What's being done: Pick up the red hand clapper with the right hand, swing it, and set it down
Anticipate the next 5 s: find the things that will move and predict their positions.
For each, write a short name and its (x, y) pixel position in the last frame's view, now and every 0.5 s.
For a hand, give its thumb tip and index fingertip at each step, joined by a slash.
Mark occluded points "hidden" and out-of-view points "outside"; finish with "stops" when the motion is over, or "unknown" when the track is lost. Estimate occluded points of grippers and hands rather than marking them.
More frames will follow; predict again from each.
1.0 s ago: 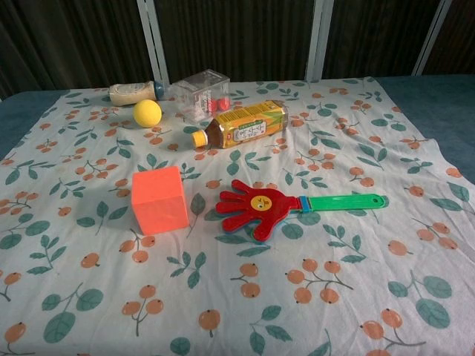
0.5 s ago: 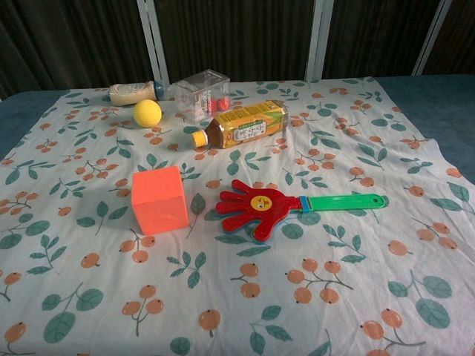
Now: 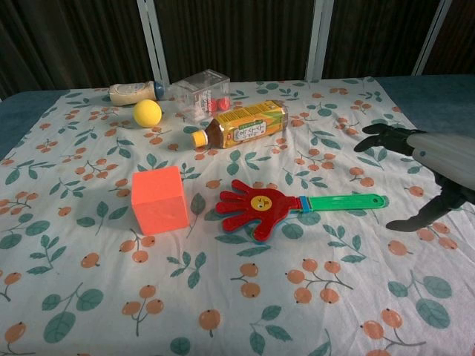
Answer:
red hand clapper with green handle: (288, 206) (288, 206) (288, 206) (288, 206) (288, 208) (287, 207) (282, 199) (279, 181) (277, 131) (287, 162) (297, 99)
right robot hand: (387, 225)/(355, 150) (325, 215)/(312, 189) (327, 217)/(317, 194) (320, 215)/(311, 195) (318, 216)/(310, 198) (317, 215)/(311, 197) (311, 205)/(306, 187) (309, 189)/(305, 170) (310, 151)/(309, 130) (323, 174)/(318, 152) (337, 125)/(335, 98)

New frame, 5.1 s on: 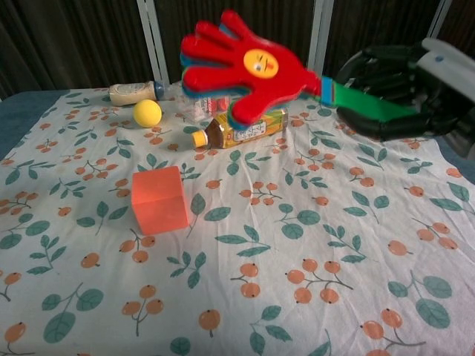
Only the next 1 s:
red hand clapper with green handle: (298, 82) (326, 98) (295, 191)
right robot hand: (340, 111)/(339, 83) (356, 119)/(354, 95) (333, 196)/(322, 170)

